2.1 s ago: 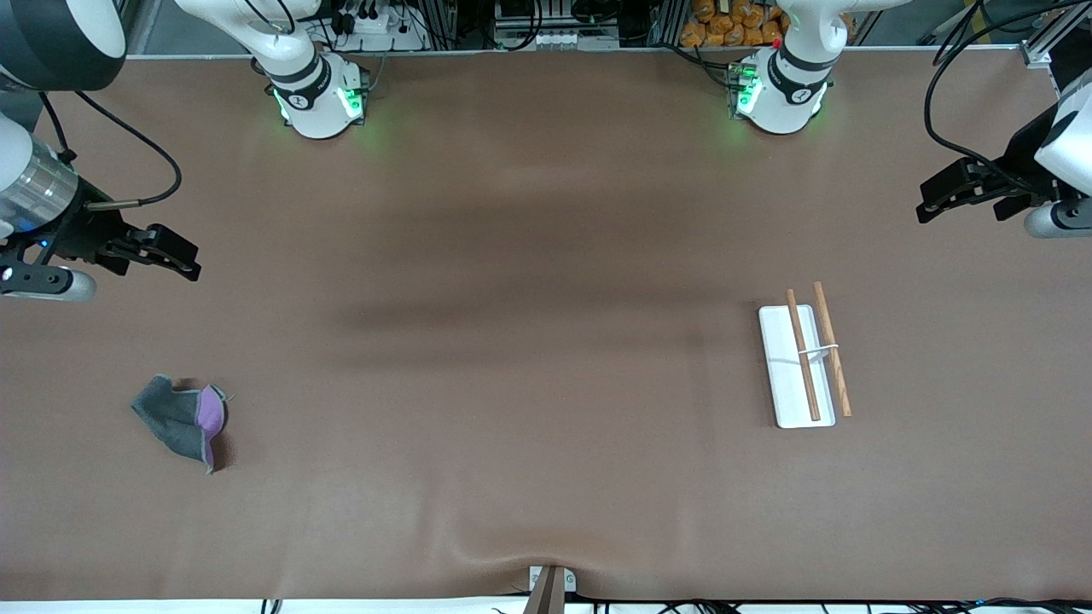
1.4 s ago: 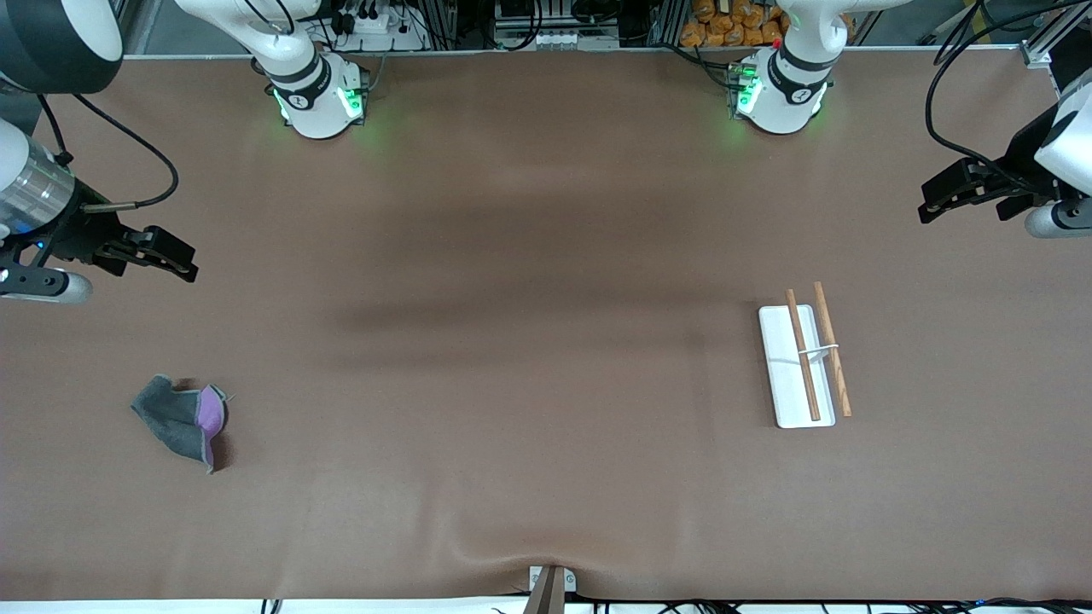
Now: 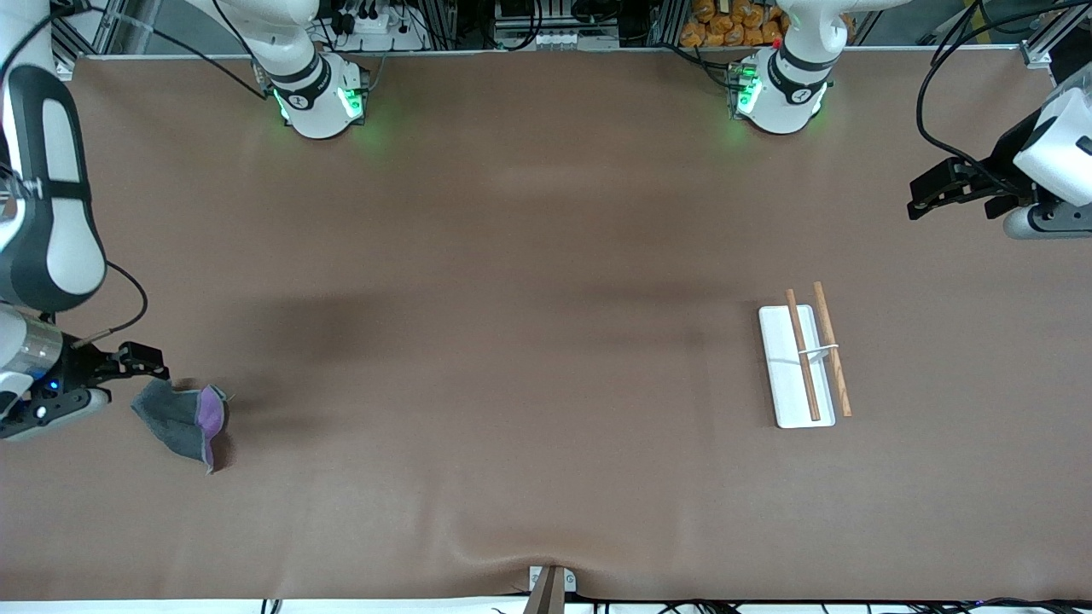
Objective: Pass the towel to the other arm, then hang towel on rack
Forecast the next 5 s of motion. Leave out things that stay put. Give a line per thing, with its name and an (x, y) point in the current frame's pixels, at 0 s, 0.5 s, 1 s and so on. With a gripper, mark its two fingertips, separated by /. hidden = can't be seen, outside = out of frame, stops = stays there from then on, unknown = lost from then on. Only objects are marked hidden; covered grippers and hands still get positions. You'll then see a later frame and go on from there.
gray and purple towel: (183, 420) (183, 420) (183, 420) (183, 420) (185, 420) (195, 416) (209, 409) (242, 390) (306, 368) (386, 349) (473, 329)
robot's right gripper: (110, 396)/(163, 375) (118, 420)/(165, 388) (132, 429)/(172, 393) (137, 431)/(174, 393) (155, 425)/(173, 406) (173, 415)/(173, 414) (189, 403)/(190, 402) (225, 384)/(226, 384) (288, 365)/(289, 365) (380, 337)/(381, 337) (462, 317)/(463, 318)

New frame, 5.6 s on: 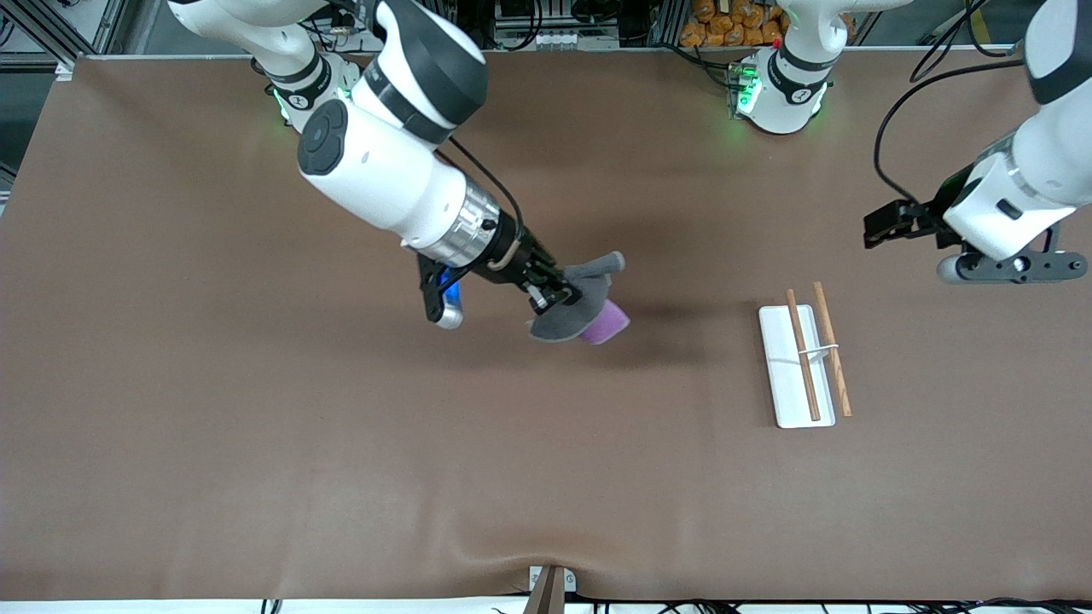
gray and purple towel: (580, 305) (617, 306) (659, 319) (672, 318) stops
robot's left gripper: (869, 242)/(935, 242) (822, 270)/(879, 257) (799, 293)/(841, 263) (768, 313)/(796, 270) (749, 331)/(775, 287) (721, 337)/(738, 295) (715, 357)/(727, 317) (706, 352)/(722, 318) (697, 346)/(709, 317) (695, 345)/(705, 317) (691, 343)/(701, 315)
robot's right gripper: (574, 297)/(574, 298) (611, 297)/(611, 299) (654, 308)/(654, 309) (666, 307)/(666, 308) stops

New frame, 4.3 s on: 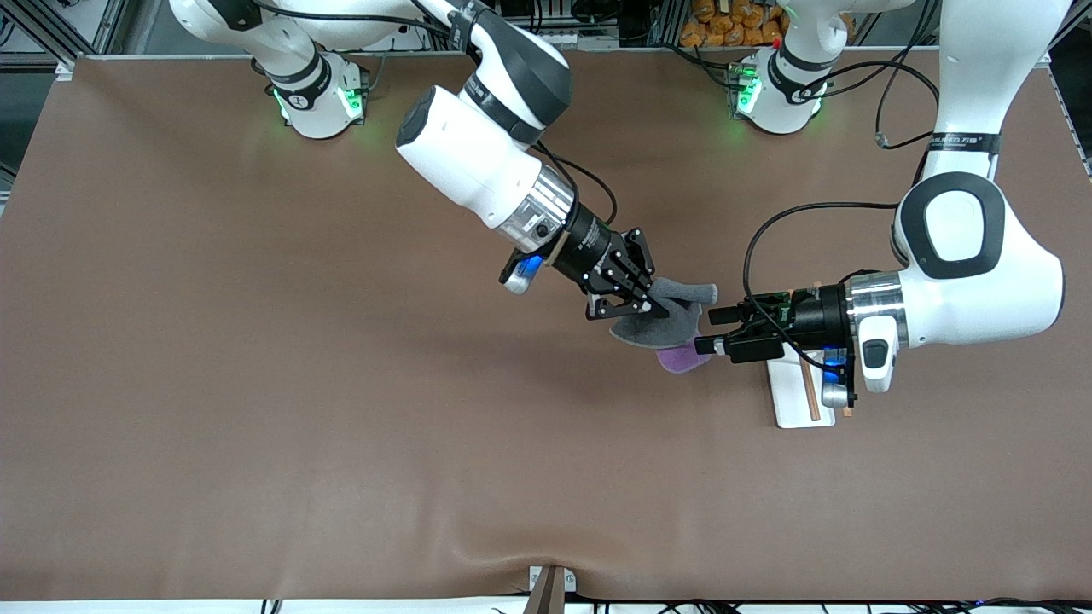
gray and purple towel: (667, 324) (667, 324) (667, 324) (667, 324) (668, 324) (669, 324) (670, 323) (671, 324) (679, 332) (753, 347) (761, 341)
robot's left gripper: (697, 345)/(709, 317) (694, 344)/(703, 316) (688, 341)/(698, 313) (684, 339)/(691, 310) (696, 344)/(702, 315) (691, 341)/(696, 317) (690, 334)/(692, 327) (700, 332)/(700, 332) (721, 331)/(721, 331) (750, 323)/(751, 322) (770, 313)/(771, 313)
robot's right gripper: (665, 312)/(664, 313) (665, 312)/(664, 313) (665, 312)/(664, 313) (665, 312)/(664, 314) (665, 313)/(664, 314) (665, 313)/(664, 314) (664, 313)/(664, 314) (664, 313)/(664, 314) (668, 300)/(656, 329) (653, 290)/(632, 347) (600, 296)/(587, 354)

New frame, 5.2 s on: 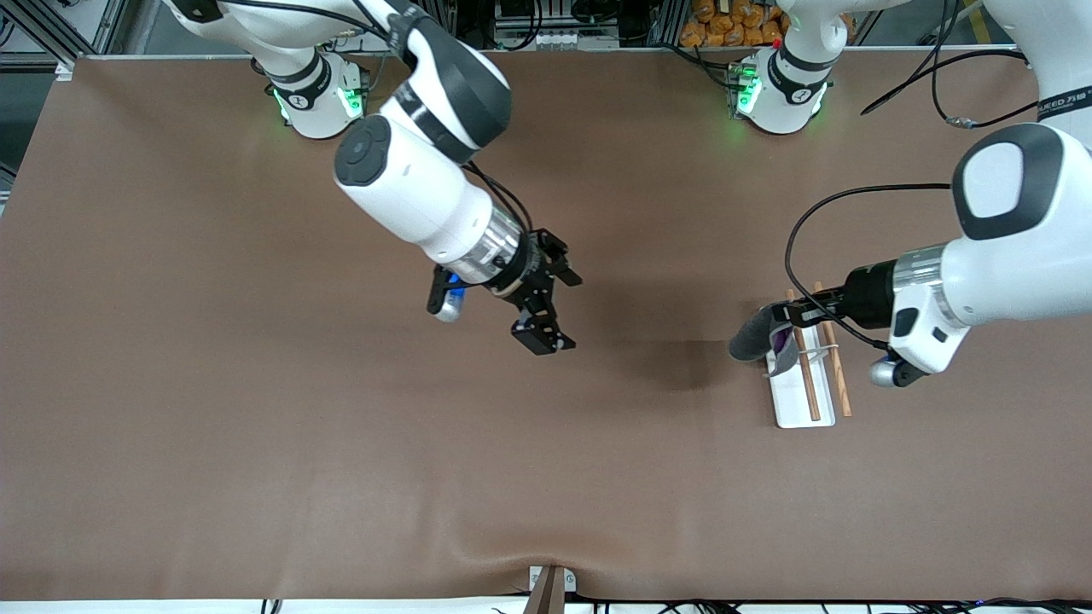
gray and purple towel: (764, 338) (770, 337) (799, 333) (823, 338) (833, 345) (823, 346) (807, 348) stops
robot's left gripper: (777, 312)/(778, 312) (797, 318)/(798, 318) (843, 317)/(844, 317) (899, 318)/(900, 318) (911, 319)/(912, 320) (909, 318)/(927, 321) (917, 314)/(968, 324) (956, 288)/(1018, 299) (937, 282)/(1001, 284) (934, 278)/(1009, 280) (938, 254)/(1013, 253)
robot's right gripper: (575, 285)/(569, 344) (528, 291)/(528, 351) (474, 285)/(483, 345) (379, 271)/(408, 320) (273, 279)/(318, 311) (193, 292)/(250, 308) (114, 291)/(179, 296) (121, 289)/(184, 292) (136, 266)/(198, 269) (114, 263)/(181, 264) (109, 240)/(179, 243)

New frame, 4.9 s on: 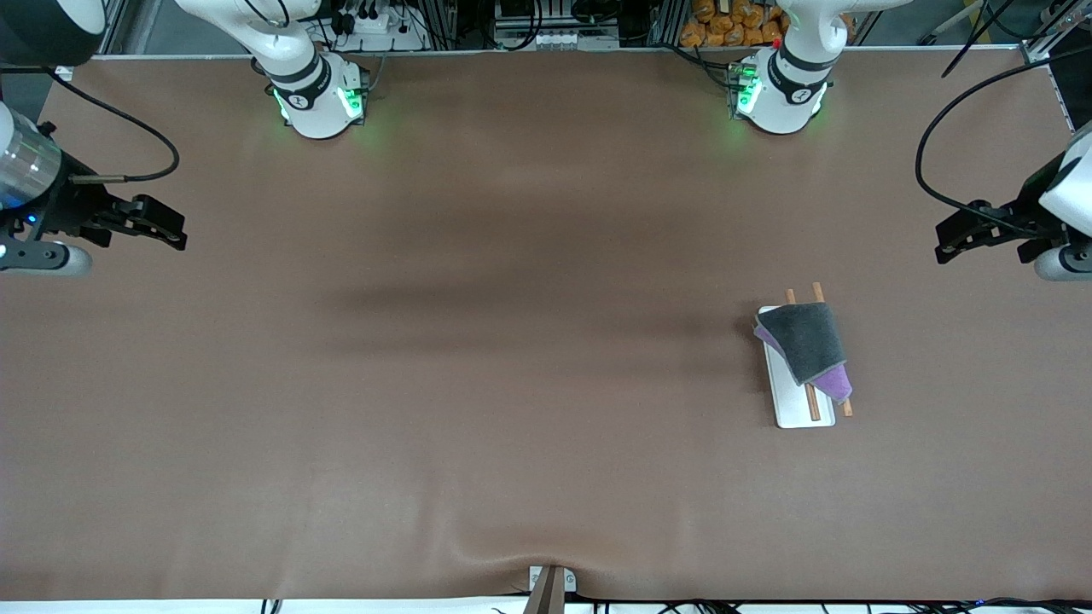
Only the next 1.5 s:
robot's left gripper: (941, 257)/(1016, 256) (925, 238)/(1001, 238) (922, 219)/(994, 219) (922, 213)/(993, 211)
robot's right gripper: (112, 241)/(181, 243) (80, 237)/(154, 241) stops

